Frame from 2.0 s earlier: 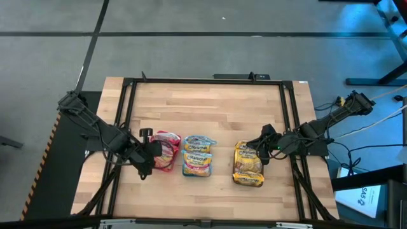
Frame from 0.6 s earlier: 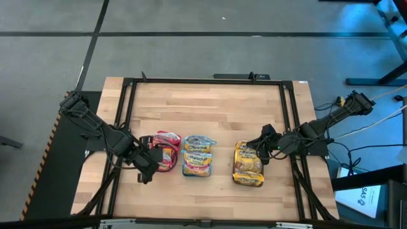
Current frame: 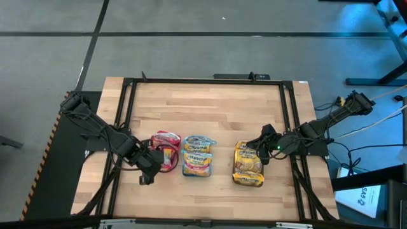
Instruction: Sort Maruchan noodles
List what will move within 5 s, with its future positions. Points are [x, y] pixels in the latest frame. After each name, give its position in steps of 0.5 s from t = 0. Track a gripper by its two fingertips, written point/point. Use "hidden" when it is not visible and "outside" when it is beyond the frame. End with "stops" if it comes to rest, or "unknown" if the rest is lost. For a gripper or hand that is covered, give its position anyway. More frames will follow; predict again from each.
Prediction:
robot's left gripper: [155, 166]/[155, 166] [156, 165]/[156, 165] [156, 163]/[156, 163] [157, 161]/[157, 163] [155, 161]/[155, 164] [155, 161]/[155, 164] [154, 161]/[154, 164] [156, 155]/[156, 159] [160, 158]/[160, 158] stops

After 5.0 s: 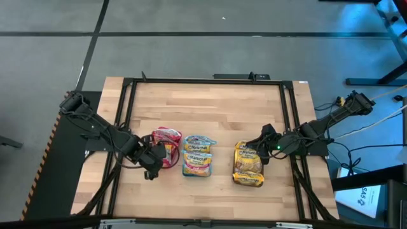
robot's left gripper: [159, 159]/[159, 159] [157, 156]/[157, 157] [150, 148]/[150, 148] [151, 130]/[151, 130] [153, 145]/[153, 145] [160, 135]/[160, 135] [167, 129]/[167, 129] [168, 127]/[168, 127] [163, 132]/[163, 132] [156, 137]/[156, 137] [161, 133]/[161, 133]

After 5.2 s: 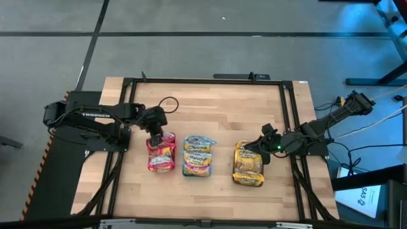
robot's left gripper: [163, 133]/[163, 133] [167, 135]/[167, 135] [166, 132]/[166, 132] [175, 129]/[175, 129] [183, 145]/[183, 145] [180, 150]/[180, 150] [183, 157]/[183, 157] [184, 155]/[184, 156] [189, 157]/[189, 157] [185, 152]/[185, 152] [175, 147]/[175, 147]
robot's right gripper: [245, 147]/[245, 146] [245, 147]/[245, 146] [245, 147]/[245, 146] [245, 147]/[245, 146] [245, 147]/[245, 146] [248, 159]/[248, 158] [250, 162]/[250, 161] stops

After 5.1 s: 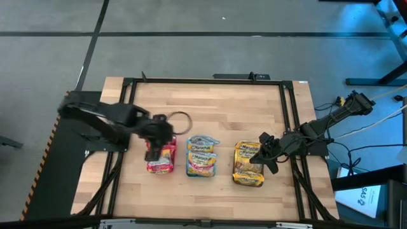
robot's left gripper: [168, 145]/[168, 145] [156, 144]/[156, 144] [156, 138]/[156, 138] [155, 138]/[155, 138] [155, 138]/[155, 138] [155, 138]/[155, 138] [155, 138]/[155, 138] [155, 138]/[155, 138] [155, 129]/[155, 129] [154, 132]/[153, 132] [158, 134]/[158, 134]
robot's right gripper: [250, 162]/[250, 161] [248, 158]/[248, 156] [246, 156]/[245, 154] [250, 158]/[249, 156] [257, 149]/[257, 147] [258, 144]/[257, 143] [255, 138]/[255, 137] stops

